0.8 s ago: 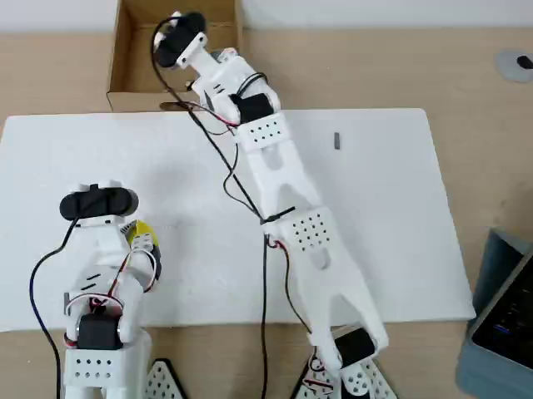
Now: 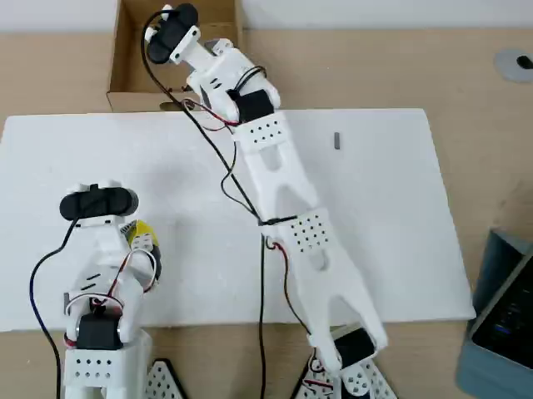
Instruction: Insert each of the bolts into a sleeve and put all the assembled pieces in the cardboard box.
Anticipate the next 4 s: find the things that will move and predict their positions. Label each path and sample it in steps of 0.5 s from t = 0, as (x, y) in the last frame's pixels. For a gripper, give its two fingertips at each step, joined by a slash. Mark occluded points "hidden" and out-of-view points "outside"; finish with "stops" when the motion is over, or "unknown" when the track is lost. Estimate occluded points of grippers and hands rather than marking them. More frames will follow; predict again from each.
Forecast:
right gripper: (213, 60)/(197, 76) (228, 50)/(210, 66) (271, 50)/(251, 63) (361, 69)/(338, 77) (421, 116)/(396, 121) (402, 175)/(381, 177) (372, 218)/(354, 221) (353, 244)/(338, 247) (352, 246)/(336, 249)

